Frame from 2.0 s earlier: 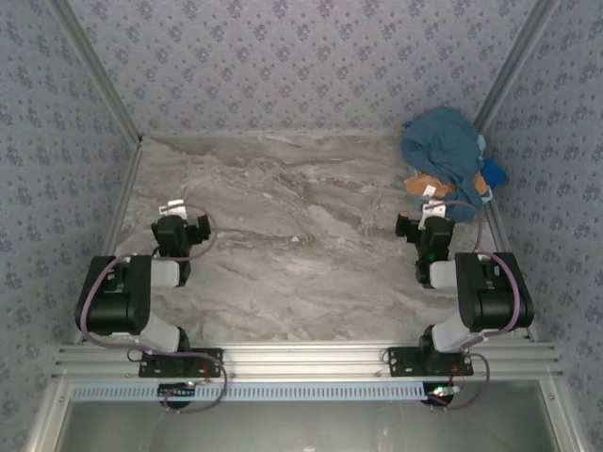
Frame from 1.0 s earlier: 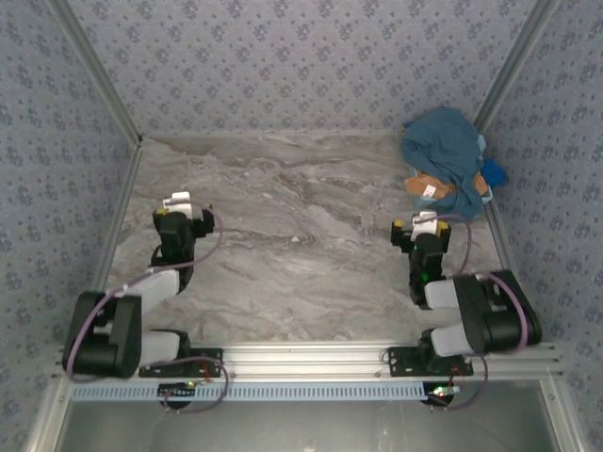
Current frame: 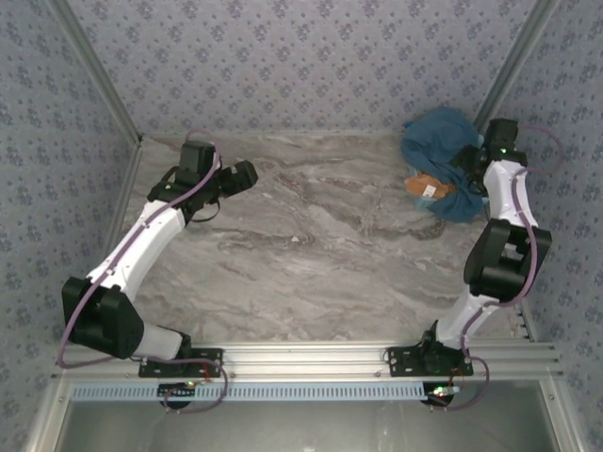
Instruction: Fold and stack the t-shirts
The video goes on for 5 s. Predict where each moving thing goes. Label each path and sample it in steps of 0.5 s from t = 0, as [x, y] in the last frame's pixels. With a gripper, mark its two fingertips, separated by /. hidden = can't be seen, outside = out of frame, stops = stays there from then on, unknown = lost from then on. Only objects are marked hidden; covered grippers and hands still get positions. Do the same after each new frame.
teal t-shirt: [445, 155] [445, 156] [438, 152] [376, 176] [265, 223] [339, 238] [353, 241] [353, 241] [342, 239] [372, 245] [380, 251]
robot's left gripper: [222, 186]/[250, 174] [238, 184]/[259, 174] [239, 180]/[258, 171] [223, 178]/[244, 167] [194, 202]/[216, 188] [220, 223]/[238, 209] [292, 222]/[306, 214] [301, 222]/[302, 221] [287, 216]/[292, 213] [304, 216]/[320, 206] [333, 233]/[336, 231]
robot's right gripper: [459, 164]/[481, 184] [461, 171]/[465, 175] [466, 142]/[466, 143] [369, 94]/[370, 95] [295, 206]/[295, 206] [370, 226]/[388, 230] [380, 255]/[402, 261] [366, 276]/[388, 283] [351, 274]/[351, 274] [401, 244]/[402, 244] [404, 252]/[405, 252]

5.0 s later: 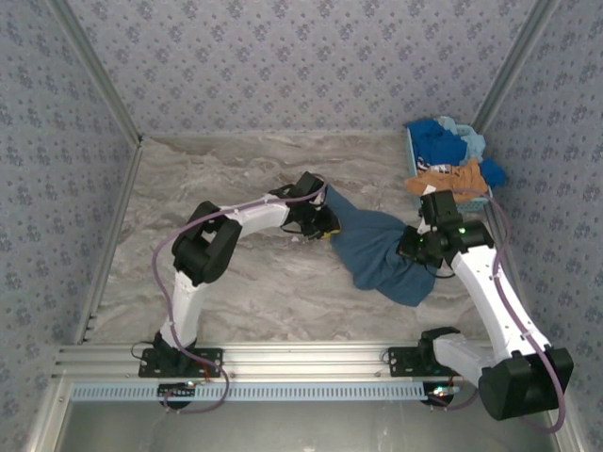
teal t-shirt: [380, 251] [337, 184] [306, 151] [318, 232] [299, 227] [281, 222] [267, 217] [270, 217] [273, 216] stops
robot's left gripper: [333, 233]/[337, 231] [282, 147]/[282, 147] [244, 98]/[244, 97] [256, 221]/[257, 221] [255, 199]/[256, 199] [250, 199]/[251, 198] [219, 155]/[220, 155] [185, 102]/[185, 101] [233, 121]/[248, 112] [228, 216]/[251, 211] [243, 241]/[262, 231]
robot's right gripper: [404, 252]/[405, 252] [403, 173]/[403, 173] [391, 134]/[391, 134] [381, 222]/[395, 230] [303, 278]/[327, 267] [303, 270]/[303, 270] [321, 208]/[322, 207] [351, 176]/[352, 176] [360, 159]/[373, 166] [345, 236]/[364, 240] [344, 263]/[363, 270]

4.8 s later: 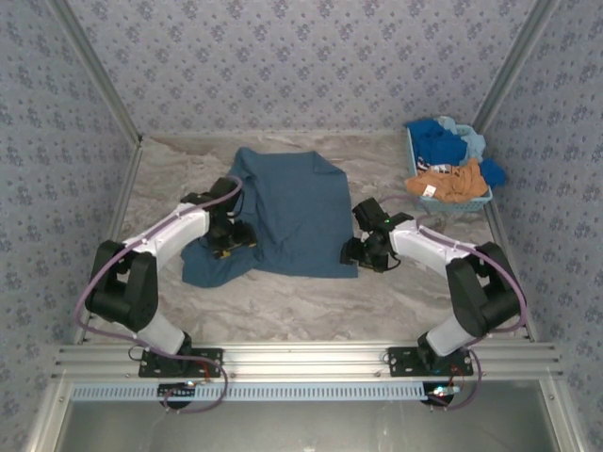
teal t-shirt: [276, 218] [276, 218] [278, 216] [274, 216] [264, 219] [285, 217] [285, 217] [294, 217] [294, 216] [289, 214] [284, 213]
robot's left gripper: [229, 253]/[249, 245] [249, 246]/[262, 240] [233, 223]/[234, 222] [175, 205]/[175, 204] [152, 191]/[152, 191] [171, 206]/[171, 206] [184, 202]/[185, 202] [207, 201]/[207, 201] [210, 201]/[210, 201] [190, 207]/[191, 206] [177, 185]/[178, 184]
robot's right gripper: [346, 263]/[366, 268] [347, 263]/[363, 270] [362, 267]/[363, 267] [344, 263]/[361, 268] [369, 256]/[369, 257] [397, 246]/[397, 247] [394, 245]/[395, 246] [398, 247]/[399, 247] [401, 243]/[402, 243] [391, 244]/[391, 244] [394, 241]/[395, 242]

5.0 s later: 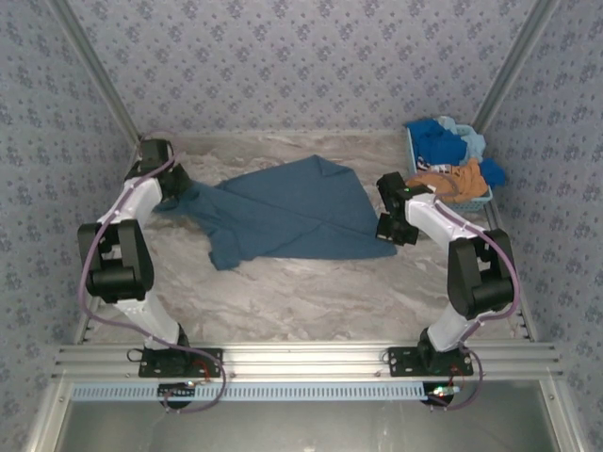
teal t-shirt: [284, 213] [283, 211] [282, 209] [283, 208] [288, 211] [289, 218] [287, 221] [290, 216] [280, 202] [271, 195] [271, 190]
robot's left gripper: [177, 186]/[179, 185] [192, 204]/[213, 196] [222, 246]/[239, 244] [221, 242]/[222, 242] [187, 233]/[188, 232] [166, 272]/[178, 265] [198, 292]/[209, 284] [212, 278]/[212, 277] [182, 196]/[183, 195] [165, 173]/[165, 172] [110, 120]/[110, 119]
robot's right gripper: [394, 241]/[394, 242] [388, 240]/[389, 240] [386, 243]/[386, 243] [388, 243]/[389, 243] [408, 232]/[409, 232] [404, 244]/[404, 244] [398, 234]/[398, 234] [396, 242]/[397, 242] [399, 184]/[399, 184] [407, 170]/[408, 171] [435, 135]/[435, 136]

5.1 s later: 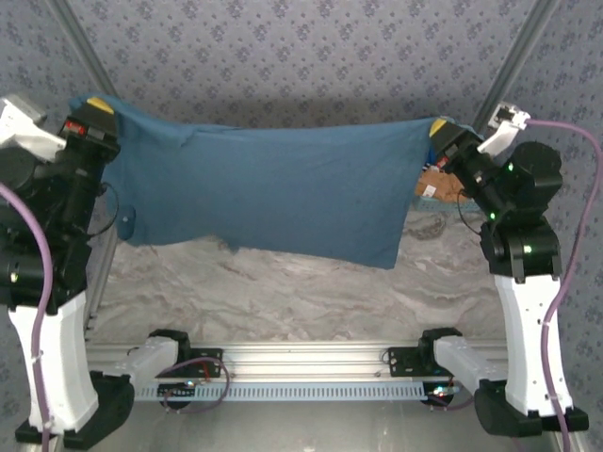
teal t-shirt: [265, 186] [266, 168] [293, 98] [279, 189] [275, 208] [278, 216] [275, 228] [276, 233] [276, 233] [262, 207] [262, 202]
robot's left gripper: [102, 102]/[103, 101] [147, 57]/[147, 56] [153, 77]/[154, 76] [208, 265]/[208, 264] [199, 269]/[199, 268] [194, 288]/[194, 288] [186, 303]/[186, 303] [191, 271]/[201, 253] [193, 260]/[197, 253] [192, 216]/[197, 208] [181, 248]/[190, 236]
robot's right gripper: [436, 123]/[436, 124] [407, 89]/[407, 89] [424, 83]/[424, 83] [387, 229]/[387, 230] [393, 240]/[394, 240] [401, 269]/[401, 270] [397, 270]/[398, 271] [393, 251]/[408, 258] [366, 243]/[375, 247] [355, 208]/[363, 213] [361, 205]/[376, 212]

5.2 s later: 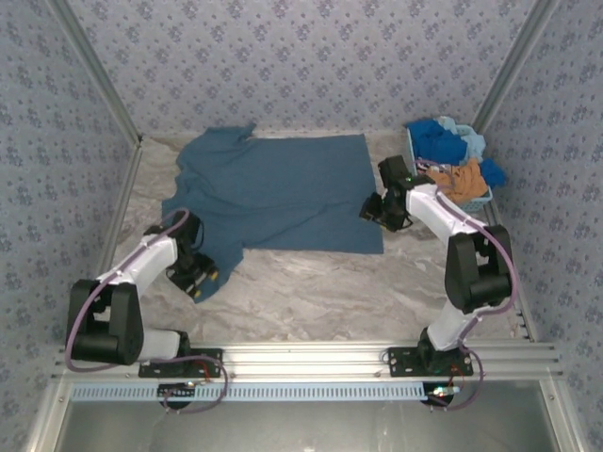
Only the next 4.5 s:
teal t-shirt: [262, 200] [262, 200] [262, 200] [262, 202] [265, 208] [269, 216] [269, 212] [269, 206] [269, 202] [269, 200]
robot's left gripper: [198, 292]/[209, 279] [194, 301]/[202, 290] [194, 283]/[195, 283] [191, 279]/[191, 278] [190, 305]/[191, 304] [185, 283]/[185, 283] [188, 234]/[189, 234] [190, 206]/[190, 205] [191, 204]/[192, 204] [189, 193]/[190, 192]
robot's right gripper: [366, 218]/[381, 226] [369, 245]/[385, 253] [374, 250]/[384, 257] [380, 250]/[381, 250] [386, 264]/[387, 264] [391, 278]/[392, 278] [382, 252]/[383, 252] [381, 233]/[381, 233] [382, 229]/[382, 229] [383, 221]/[384, 222]

